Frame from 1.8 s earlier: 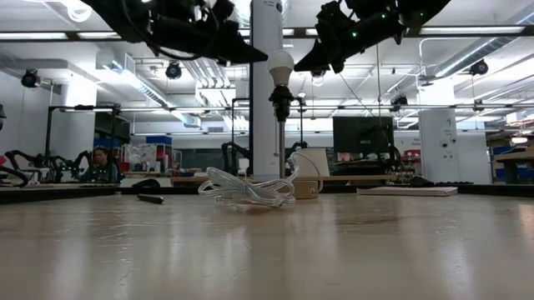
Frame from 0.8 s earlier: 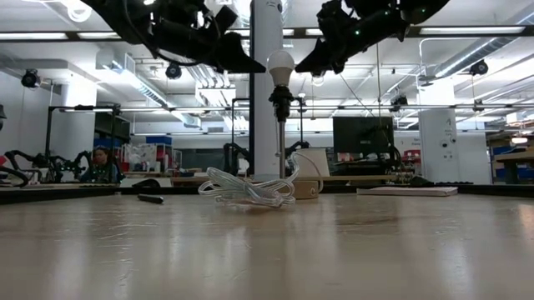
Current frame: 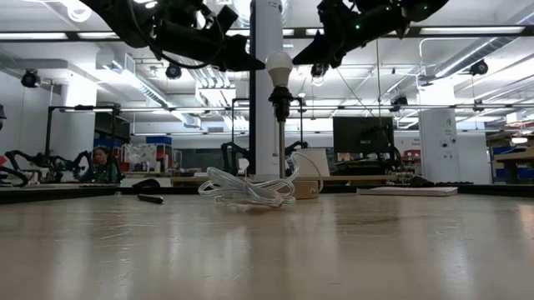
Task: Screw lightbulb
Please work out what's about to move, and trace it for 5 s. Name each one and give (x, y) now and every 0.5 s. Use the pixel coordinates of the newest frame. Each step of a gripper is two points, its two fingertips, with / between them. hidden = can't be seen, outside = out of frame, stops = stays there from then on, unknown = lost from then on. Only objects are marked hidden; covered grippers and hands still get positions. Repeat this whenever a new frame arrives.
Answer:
robot's right gripper: (293, 62)/(293, 62) (300, 65)/(300, 65) stops

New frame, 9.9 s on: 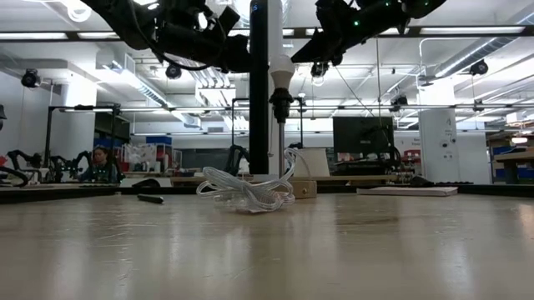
robot's right gripper: (293, 59)/(293, 60) (297, 63)/(297, 63) (296, 70)/(296, 70) (294, 69)/(295, 70) (295, 68)/(295, 68) (299, 64)/(299, 64) (300, 66)/(300, 66) (297, 65)/(297, 65) (294, 61)/(294, 62) (299, 67)/(300, 67) (293, 71)/(293, 71)

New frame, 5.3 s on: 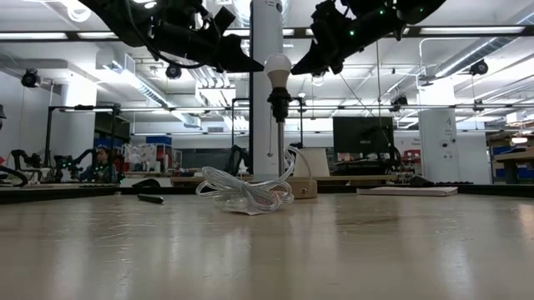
robot's right gripper: (293, 71)/(293, 71) (297, 68)/(297, 68) (304, 67)/(304, 68) (296, 73)/(296, 73) (295, 71)/(295, 72) (293, 71)/(293, 71) (298, 69)/(298, 69) (299, 73)/(299, 73) (298, 73)/(298, 73) (295, 68)/(295, 68) (293, 65)/(293, 66)

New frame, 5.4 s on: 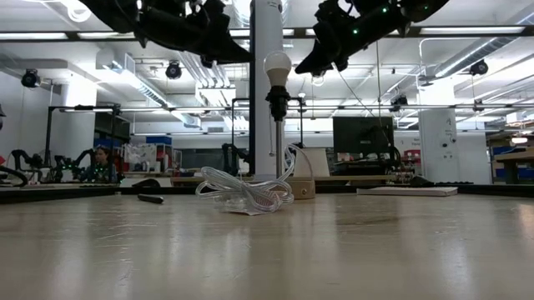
bundled white power cord: (249, 188) (249, 188) (248, 188) (248, 188) (247, 188) (239, 188) (228, 188) (191, 188) (170, 188) stops
robot's left gripper: (255, 59)/(255, 59) (265, 65)/(265, 65) (264, 67)/(264, 67) (258, 62)/(258, 62) (264, 68)/(264, 68) (261, 71)/(261, 71) (263, 66)/(263, 66) (261, 69)/(261, 69) (258, 68)/(258, 68) (265, 66)/(265, 66) (269, 63)/(269, 63)
robot's right gripper: (298, 71)/(298, 71) (294, 67)/(294, 67) (292, 65)/(292, 65) (297, 70)/(297, 70) (292, 67)/(292, 67) (293, 69)/(293, 69) (293, 69)/(293, 69) (291, 68)/(291, 68) (291, 63)/(291, 63) (287, 55)/(287, 55) (288, 58)/(288, 58)

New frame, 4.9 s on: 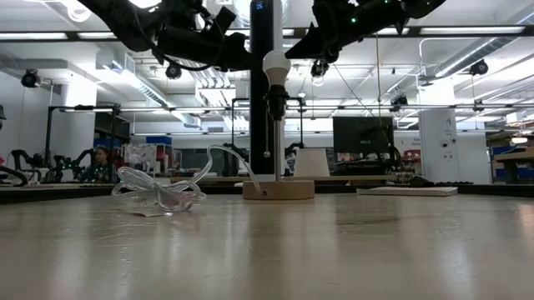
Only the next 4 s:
bundled white power cord: (170, 188) (170, 188) (170, 188) (170, 188) (171, 188) (171, 188) (181, 187) stops
robot's right gripper: (288, 57)/(288, 57) (291, 62)/(291, 62) (297, 58)/(297, 58) (288, 61)/(288, 61) (295, 65)/(296, 66) (290, 60)/(290, 61) (296, 67)/(296, 67) stops

